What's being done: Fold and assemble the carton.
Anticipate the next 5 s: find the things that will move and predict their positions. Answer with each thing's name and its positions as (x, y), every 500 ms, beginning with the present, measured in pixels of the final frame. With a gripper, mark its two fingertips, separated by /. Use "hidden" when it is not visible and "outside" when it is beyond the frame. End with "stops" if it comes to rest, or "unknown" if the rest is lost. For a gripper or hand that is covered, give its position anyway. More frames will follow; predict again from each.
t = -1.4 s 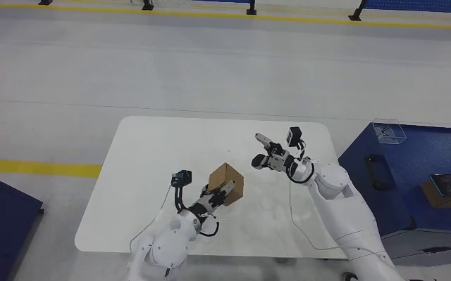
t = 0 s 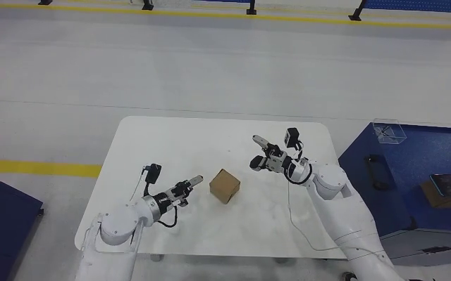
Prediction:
robot's left gripper: (187, 196)/(202, 176) (202, 171)/(223, 166) (223, 172)/(223, 172) (225, 175)/(225, 175) stops
robot's right gripper: (255, 136)/(251, 162) (260, 135)/(254, 161) (264, 133)/(258, 161) stops

